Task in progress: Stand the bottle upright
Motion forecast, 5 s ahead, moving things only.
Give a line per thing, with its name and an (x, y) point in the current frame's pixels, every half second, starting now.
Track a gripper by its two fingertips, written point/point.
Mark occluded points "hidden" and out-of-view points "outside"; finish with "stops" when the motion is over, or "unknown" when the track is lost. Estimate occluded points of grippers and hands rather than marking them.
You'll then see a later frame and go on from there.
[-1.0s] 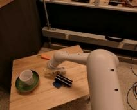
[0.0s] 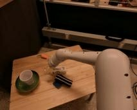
clear plastic bottle with white label: (56, 71) (56, 71) (56, 71) (56, 71) (56, 71) (56, 71) (56, 70) (56, 68) (56, 67) (61, 68) (62, 67)
robot's right gripper: (44, 73)/(45, 61) (44, 75)/(45, 62) (44, 75)/(45, 64) (44, 76)/(44, 64) (45, 76)/(45, 66) (44, 73)/(44, 70) (44, 72)/(44, 71) (44, 68)/(44, 67) (46, 62)/(47, 61) (54, 62)/(54, 61) (57, 59)/(58, 58)

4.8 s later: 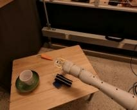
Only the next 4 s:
clear plastic bottle with white label: (61, 67) (62, 66) (63, 65) (64, 67) (64, 67) (64, 68) (64, 68) stops
robot's right gripper: (55, 60)/(56, 60) (59, 58)/(59, 57) (60, 57)/(61, 56) (62, 57)/(63, 57) (62, 58)/(63, 57) (62, 58)/(63, 57) (59, 61)/(67, 54) (58, 63)/(69, 54) (58, 63)/(69, 54)

